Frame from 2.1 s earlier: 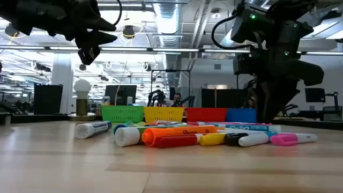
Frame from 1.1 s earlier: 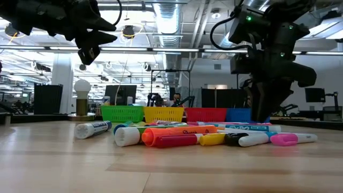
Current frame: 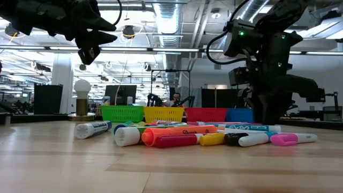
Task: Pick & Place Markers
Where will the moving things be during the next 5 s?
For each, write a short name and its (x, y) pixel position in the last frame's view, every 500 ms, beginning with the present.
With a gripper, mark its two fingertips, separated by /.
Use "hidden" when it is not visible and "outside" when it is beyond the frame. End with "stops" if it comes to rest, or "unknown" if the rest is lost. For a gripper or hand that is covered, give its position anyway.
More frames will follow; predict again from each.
pink highlighter: (245, 127) (245, 123) (245, 120) (228, 99) (209, 71) (213, 63) (228, 76) (241, 92) hidden hidden hidden
robot's right gripper: (270, 140)/(263, 138) (266, 134)/(261, 133) (268, 132)/(264, 131) (244, 104)/(241, 105) (214, 70)/(213, 70) (222, 69)/(222, 68) (236, 76)/(237, 76) (250, 98)/(250, 98) (253, 103)/(253, 102) stops

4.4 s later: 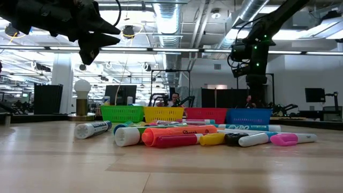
robot's left gripper: (120, 42)/(119, 34) (120, 42)/(119, 34) (120, 42)/(119, 34) (120, 42)/(119, 34) (121, 42)/(119, 35) (121, 43)/(120, 37) (121, 43)/(120, 37) (120, 42)/(119, 36) (107, 46)/(104, 42) (130, 57)/(126, 58) (135, 53)/(134, 50)
robot's right gripper: (253, 103)/(253, 102) (253, 103)/(254, 102) (245, 100)/(246, 100) (216, 85)/(217, 86) (193, 89)/(193, 89) (194, 110)/(194, 110) (193, 106)/(193, 106) (208, 100)/(208, 100) (224, 90)/(224, 90) (227, 86)/(227, 86) (215, 69)/(214, 70)

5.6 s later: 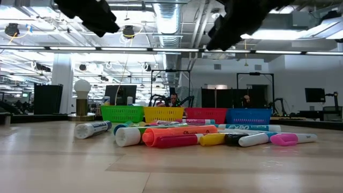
green Expo marker: (152, 135) (152, 135) (152, 135) (152, 135) (152, 135) (152, 135) (146, 133) (141, 132) stops
teal-capped marker: (126, 129) (126, 129) (126, 129) (126, 129) (126, 129) (126, 129) (116, 129) (106, 129) (110, 129) (114, 129) (116, 129)
robot's left gripper: (117, 32)/(112, 26) (122, 20)/(116, 12) (123, 17)/(118, 8) (125, 14)/(120, 5) (126, 11)/(122, 2) (128, 8)/outside (130, 3)/outside outside stops
robot's right gripper: (212, 48)/(209, 50) (209, 79)/(206, 81) (206, 89)/(203, 91) (202, 104)/(196, 105) (204, 105)/(197, 106) (203, 105)/(195, 105) (202, 129)/(194, 127) (204, 144)/(197, 142) (202, 140)/(195, 138) (203, 124)/(196, 123) (206, 126)/(198, 126)

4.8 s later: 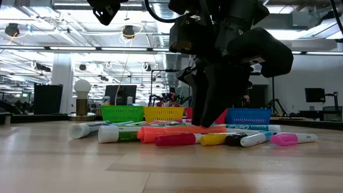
orange highlighter: (182, 133) (184, 133) (186, 133) (189, 132) (180, 107) (170, 90) (185, 87) (201, 89) (219, 92) (237, 95) (245, 97)
red-capped marker: (194, 139) (197, 139) (199, 139) stops
robot's left gripper: outside outside outside outside outside outside outside outside (149, 11)/(149, 3) (154, 25)/(155, 19) (155, 36)/(157, 31)
robot's right gripper: (206, 126)/(198, 125) (211, 137)/(202, 136) (208, 137)/(204, 137) (216, 137)/(212, 136) (205, 110)/(202, 111) (190, 90)/(188, 92) (204, 87)/(202, 89) (216, 88)/(214, 89) (225, 91)/(225, 92) (245, 92)/(246, 94) (256, 96)/(257, 97)

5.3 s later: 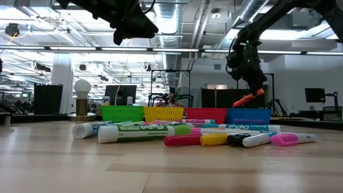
robot's left gripper: (155, 36)/(157, 32) (155, 36)/(157, 32) (155, 36)/(157, 31) (156, 34)/(157, 29) (149, 28)/(148, 20) (122, 43)/(120, 35) (124, 45)/(121, 38) (123, 53)/(121, 47) (126, 54)/(125, 48) stops
robot's right gripper: (254, 96)/(256, 97) (253, 95)/(255, 96) (245, 94)/(249, 97) (213, 78)/(214, 81) (192, 58)/(192, 58) (212, 52)/(212, 52) (211, 87)/(211, 87) (193, 71)/(193, 71) (217, 100)/(217, 100) (228, 119)/(228, 119) (224, 129)/(224, 129)

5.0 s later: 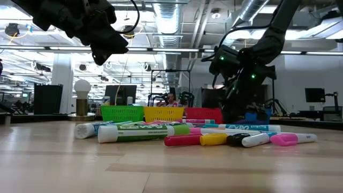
robot's right gripper: (224, 129)/(224, 129) (224, 127)/(224, 127) (222, 125)/(222, 125) (219, 125)/(219, 125) (203, 124)/(203, 124) (192, 123)/(192, 123) (210, 127)/(210, 127) (216, 126)/(216, 126) (210, 127)/(210, 127) (204, 125)/(204, 125) (180, 120)/(180, 120)

